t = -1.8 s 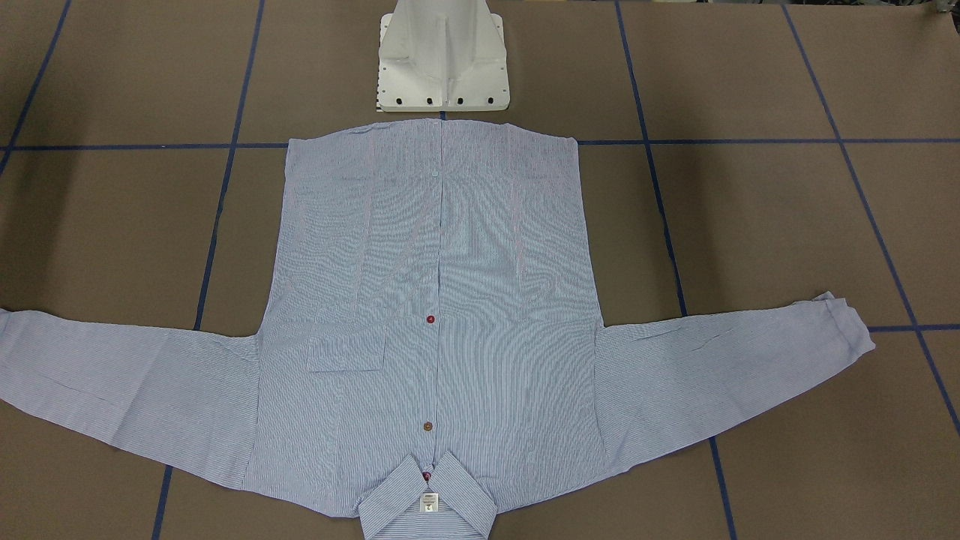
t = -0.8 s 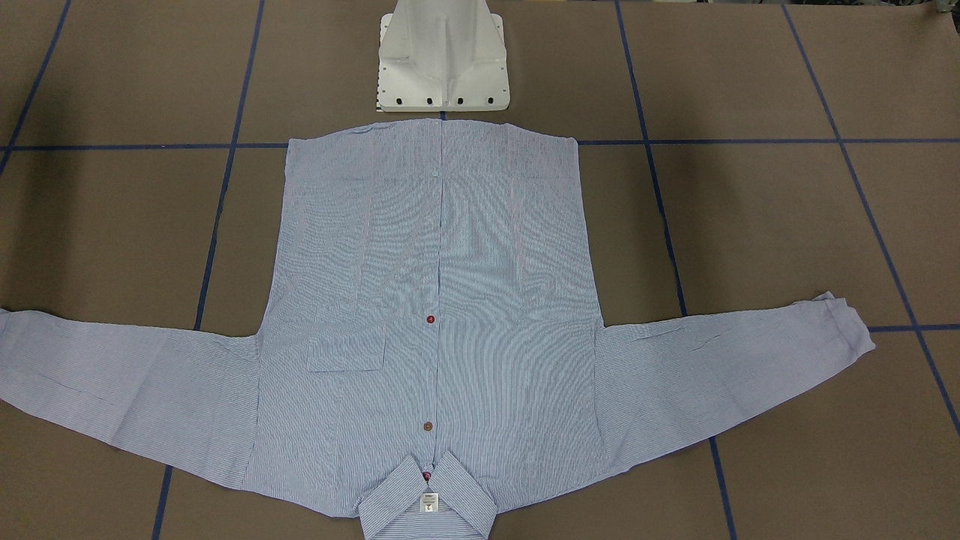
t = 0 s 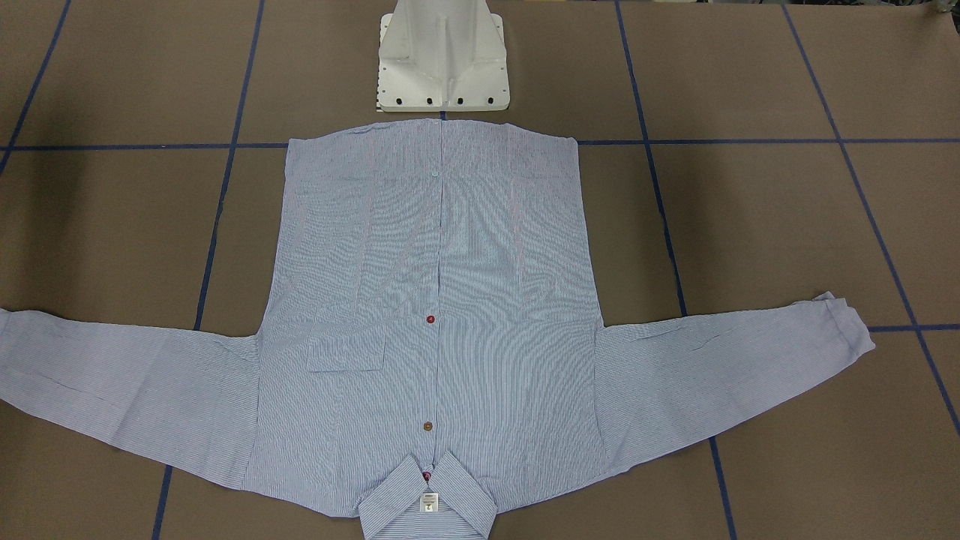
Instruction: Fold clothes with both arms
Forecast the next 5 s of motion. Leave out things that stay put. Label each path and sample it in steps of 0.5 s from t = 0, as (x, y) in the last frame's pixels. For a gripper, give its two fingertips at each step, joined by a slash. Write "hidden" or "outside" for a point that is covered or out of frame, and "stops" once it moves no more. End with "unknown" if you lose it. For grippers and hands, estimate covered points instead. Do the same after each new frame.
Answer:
light blue striped shirt: (429, 333) (429, 333) (429, 333) (429, 333) (429, 333) (429, 333) (429, 333) (429, 334) (430, 334) (451, 333) (460, 332)
robot's right gripper: outside outside outside (2, 310)/outside (8, 315)/outside (8, 317)/outside (11, 321)/outside (10, 325)/(9, 325) (25, 339)/(25, 339) (194, 383)/(193, 383) (397, 405)/(396, 405)

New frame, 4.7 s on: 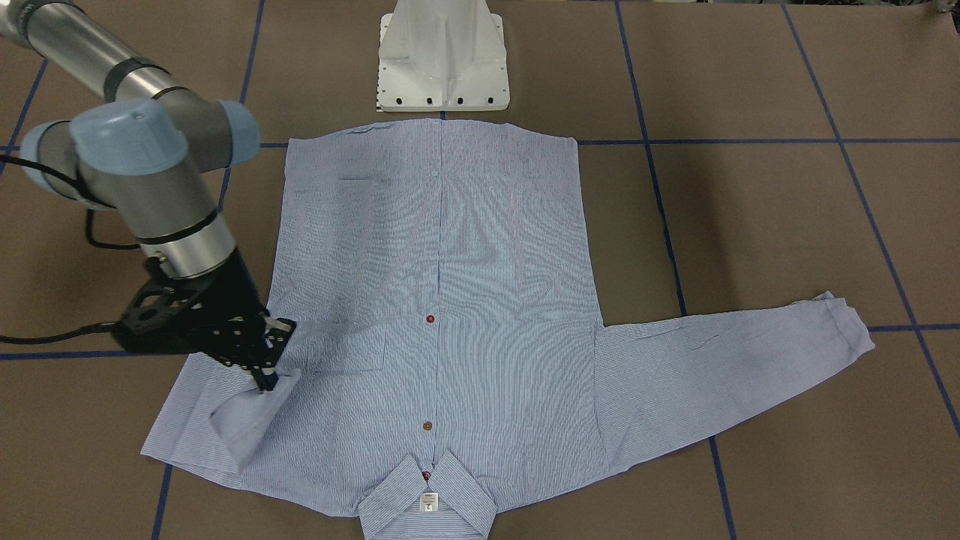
robot's left gripper: outside outside outside outside outside outside/(898, 306) (901, 318)/(856, 314) (877, 310)/(841, 307) (849, 307)/(816, 303) (839, 310)/(819, 308) (827, 303)/(826, 303)
robot's right gripper: (265, 387)/(264, 387) (445, 410)/(444, 410) (531, 386)/(530, 386) (588, 368)/(550, 366) (559, 362)/(488, 360) (359, 348)/(279, 353) (116, 297)/(25, 316) (23, 271)/outside stops

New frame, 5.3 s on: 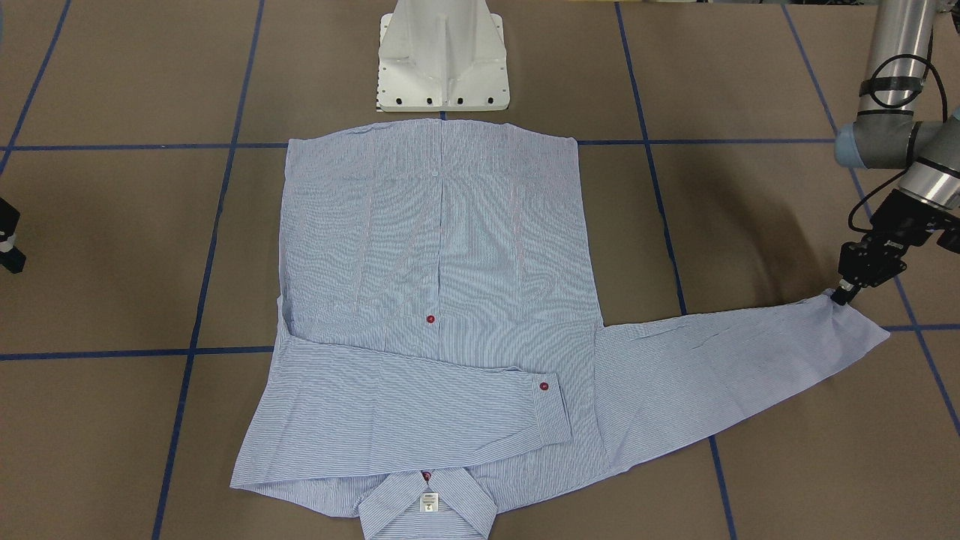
light blue striped shirt: (471, 330) (464, 331) (454, 330) (441, 327) stops
robot's left gripper: (837, 305)/(836, 305) (796, 347)/(795, 347) (625, 380)/(624, 380) (446, 382)/(445, 382) (385, 351)/(381, 351) (375, 340)/(314, 337) (428, 319)/(365, 308) (563, 223)/(503, 204) (638, 182)/(583, 168) (617, 158)/(570, 151) (599, 149)/(560, 146)
robot's right gripper: (19, 269)/outside (18, 269)/outside (19, 268)/outside (17, 268)/outside (17, 269)/outside (22, 268)/outside (137, 232)/(56, 246) (288, 157)/(224, 163) (317, 129)/(261, 130) (315, 122)/(261, 122) (318, 120)/(263, 120)

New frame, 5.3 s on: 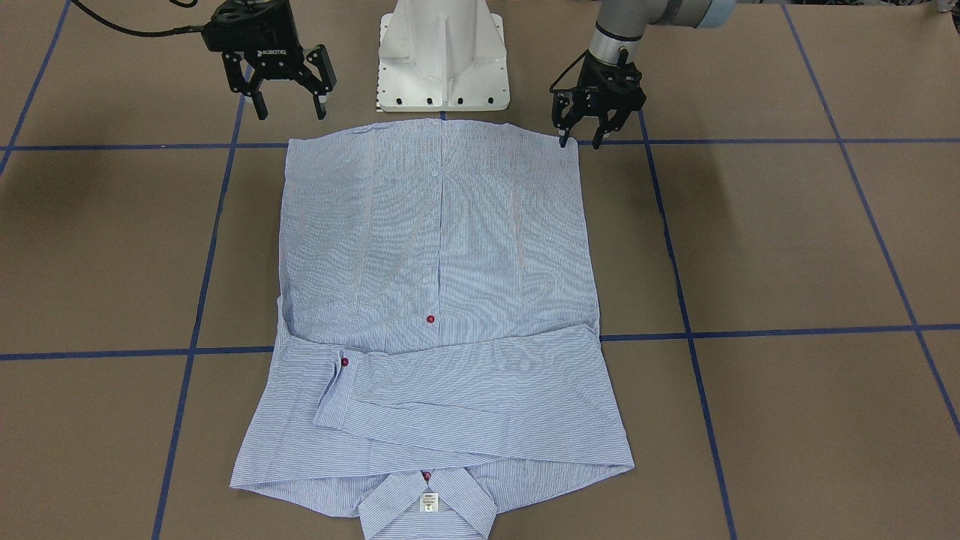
robot's left gripper: (593, 150)/(562, 147) (588, 151)/(562, 149) (579, 149)/(559, 147) (578, 149)/(559, 148) (566, 148)/(566, 148) (563, 147)/(563, 147) stops
robot's right gripper: (321, 119)/(267, 119) (323, 117)/(270, 119) (324, 117)/(270, 118) (324, 116)/(270, 118) (325, 116)/(272, 117) (315, 121)/(265, 127) (283, 134)/(236, 137) (289, 140)/(257, 141) (301, 150)/(279, 151) (303, 145)/(284, 146) (303, 144)/(287, 145)

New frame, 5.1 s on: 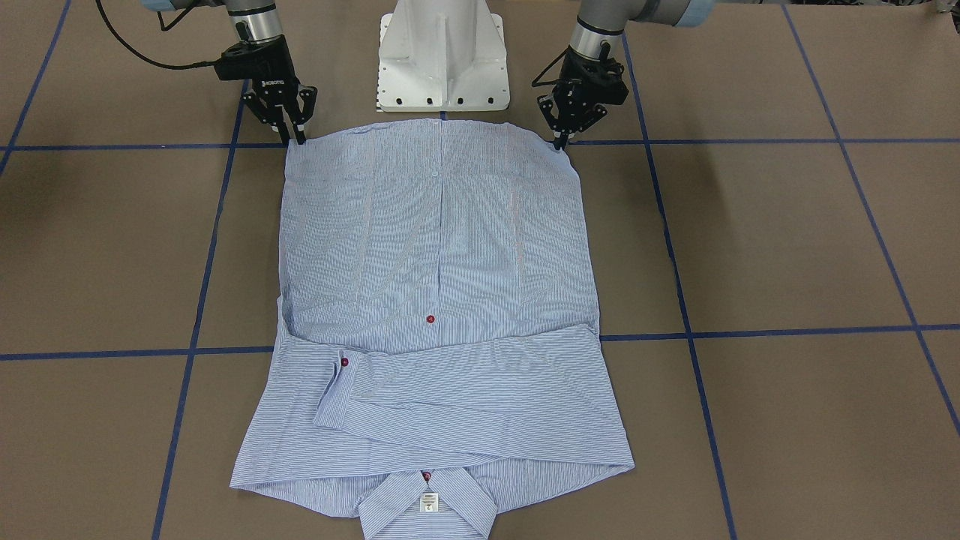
light blue striped shirt: (434, 326) (434, 312) (434, 298) (438, 290) (445, 288) (453, 285) (455, 307) (456, 322) stops
robot's left gripper: (558, 150)/(557, 150) (557, 150)/(556, 149) (547, 119)/(547, 119) (561, 14)/(560, 13) (581, 44)/(580, 44) (611, 175)/(610, 175) (640, 225)/(640, 225) (616, 326)/(616, 326) (621, 371)/(620, 371) (652, 390)/(644, 389) (664, 378)/(607, 366)
robot's right gripper: (302, 144)/(288, 145) (296, 145)/(293, 145) (296, 124)/(295, 124) (277, 41)/(277, 41) (285, 43)/(284, 43) (285, 159)/(284, 159) (264, 241)/(263, 241) (302, 323)/(301, 323) (303, 358)/(302, 358) (287, 373)/(286, 373) (310, 376)/(269, 374)

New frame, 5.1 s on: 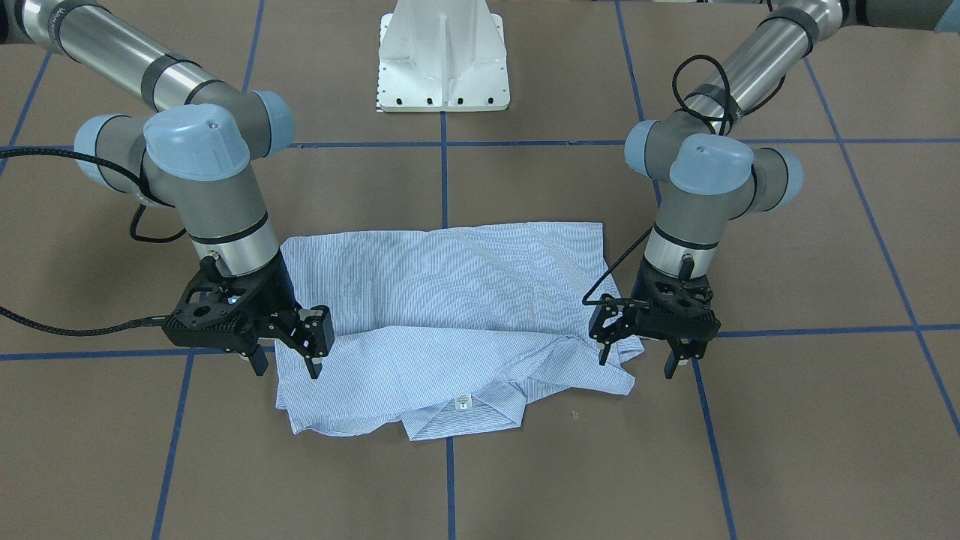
robot's left gripper: (664, 376)/(603, 363) (623, 358)/(565, 341) (573, 337)/(528, 319) (554, 338)/(539, 332) (560, 360)/(559, 359) (559, 393)/(556, 392) (590, 400)/(547, 382) (576, 381)/(534, 360) (565, 370)/(529, 350) (544, 362)/(541, 360) (540, 371)/(540, 371)

